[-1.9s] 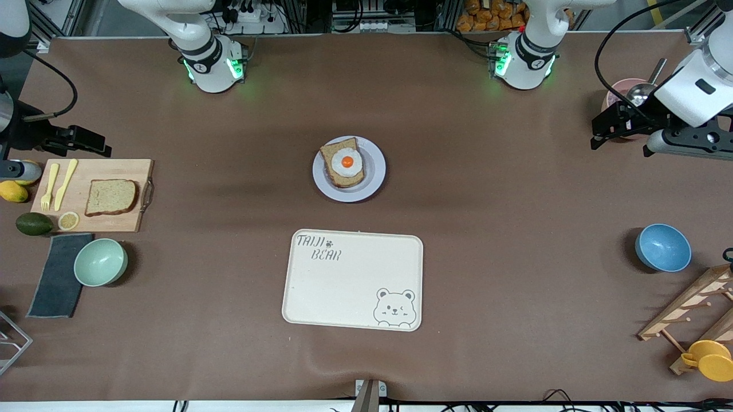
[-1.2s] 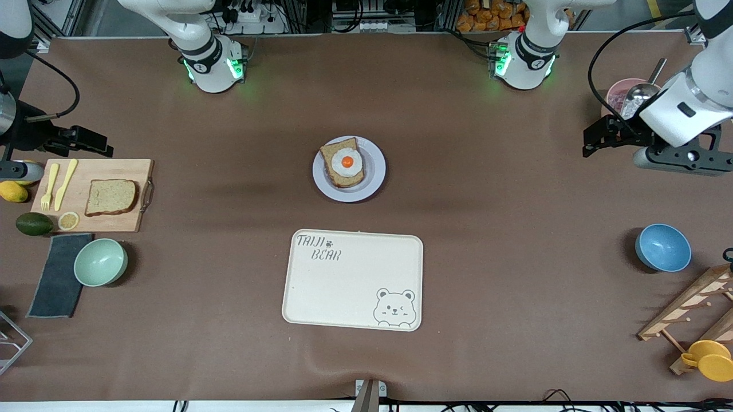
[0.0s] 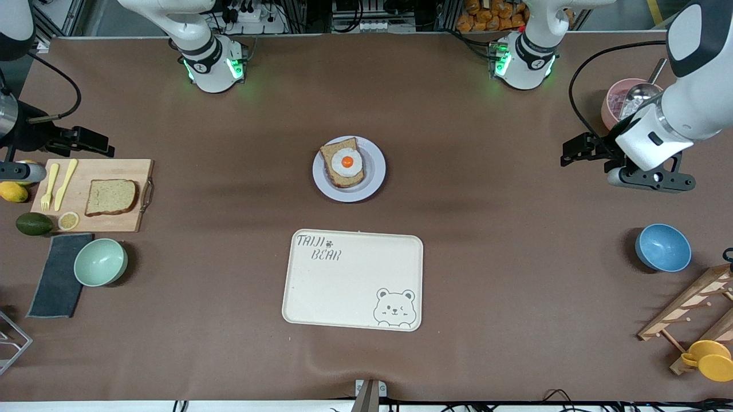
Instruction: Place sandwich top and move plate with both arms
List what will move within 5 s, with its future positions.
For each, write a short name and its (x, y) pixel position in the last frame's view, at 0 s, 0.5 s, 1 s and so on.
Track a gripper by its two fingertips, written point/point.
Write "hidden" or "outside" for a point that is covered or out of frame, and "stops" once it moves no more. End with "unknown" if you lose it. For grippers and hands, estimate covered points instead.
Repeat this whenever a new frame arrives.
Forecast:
robot's left gripper: (563, 163)/(603, 168) (550, 167)/(588, 173) (529, 175)/(564, 182) (495, 174)/(527, 182) (473, 175)/(501, 183) (467, 174)/(492, 183) (461, 180)/(485, 189) stops
robot's right gripper: (71, 152)/(111, 152) (71, 152)/(111, 152) (47, 156)/(85, 157) (42, 169)/(74, 169) (53, 185)/(76, 183) (73, 193)/(90, 189) (72, 195)/(85, 192) (80, 200)/(91, 197) (84, 199)/(90, 197) (85, 200)/(92, 198) (90, 199)/(91, 198)

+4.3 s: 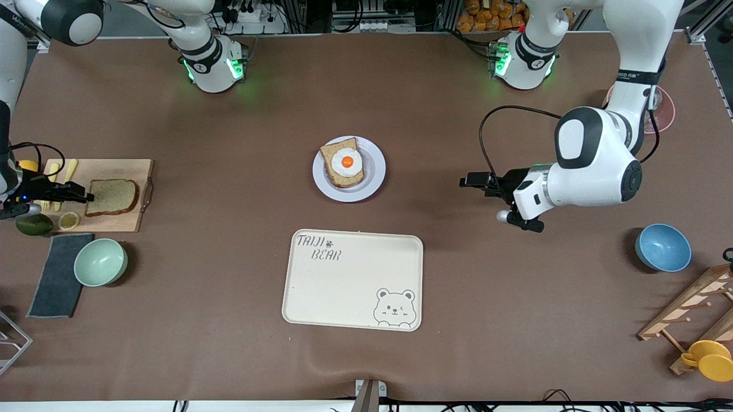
plain bread slice: (111, 197) (111, 197) (116, 196) (126, 194) (152, 189) (190, 191) (242, 184) (299, 174) (333, 165) (344, 162) (346, 162)
robot's left gripper: (461, 184)/(484, 192) (460, 184)/(483, 192) (460, 184)/(483, 193) (460, 186)/(483, 195) (457, 188)/(479, 197) (452, 187)/(473, 198) (443, 186)/(464, 198) (438, 187)/(459, 198) (437, 187)/(458, 198) (437, 188)/(457, 198) (420, 181)/(438, 190)
robot's right gripper: (85, 200)/(92, 198) (89, 199)/(92, 198) (94, 198)/(94, 198) (99, 195)/(99, 195) (123, 187)/(123, 187) (165, 193)/(166, 193) (218, 185)/(219, 185) (277, 174)/(278, 174) (313, 163)/(314, 163) (323, 159)/(323, 159) (318, 161)/(330, 162)

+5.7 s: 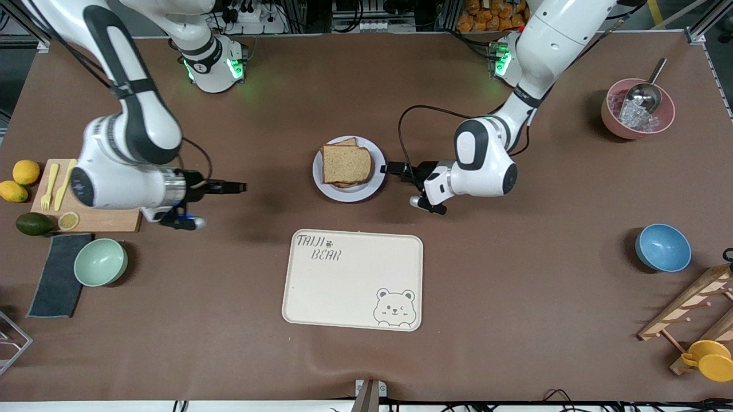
plain bread slice: (346, 164) (346, 164) (346, 164) (346, 164) (346, 165) (349, 177) (352, 192) (356, 207) (367, 246) (353, 265) (346, 277)
round white plate: (349, 169) (349, 169) (349, 169) (349, 169) (348, 169) (351, 179) (354, 191) (357, 203) (367, 241) (354, 259) (348, 271)
sandwich base bread slice: (342, 162) (342, 162) (342, 162) (342, 162) (342, 162) (344, 172) (346, 184) (348, 195) (356, 233) (343, 252) (337, 265)
fried egg: hidden hidden hidden hidden hidden hidden hidden (354, 197) (361, 233) (348, 252) (342, 264)
robot's left gripper: (380, 170)/(399, 178) (371, 165)/(388, 173) (371, 164)/(387, 172) (369, 165)/(385, 171) (370, 168)/(376, 171) (372, 169)/(374, 170) (372, 176)/(373, 177) (381, 195)/(383, 196) (392, 229)/(393, 229) (374, 249)/(375, 248) (369, 257)/(370, 257)
robot's right gripper: (217, 184)/(242, 186) (135, 187)/(163, 183) (94, 153)/(127, 154) (72, 139)/(111, 142) (57, 148)/(99, 152) (50, 148)/(95, 151) (53, 148)/(98, 151) (54, 149)/(99, 152) (56, 150)/(100, 153) stops

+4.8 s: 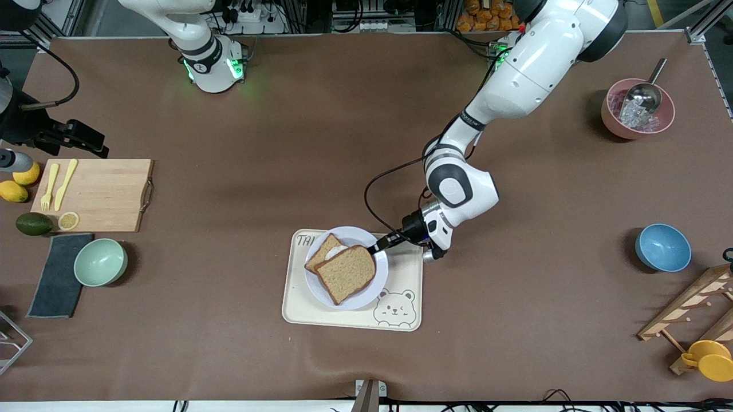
robot's left gripper: (369, 253)/(370, 252) (369, 258)/(370, 257) (369, 266)/(381, 262) (390, 277)/(407, 272) (441, 286)/(462, 286) (502, 275)/(525, 284) (560, 242)/(590, 254) (576, 213)/(614, 225) (587, 177)/(632, 186) (616, 153)/(666, 158) (601, 145)/(652, 146)

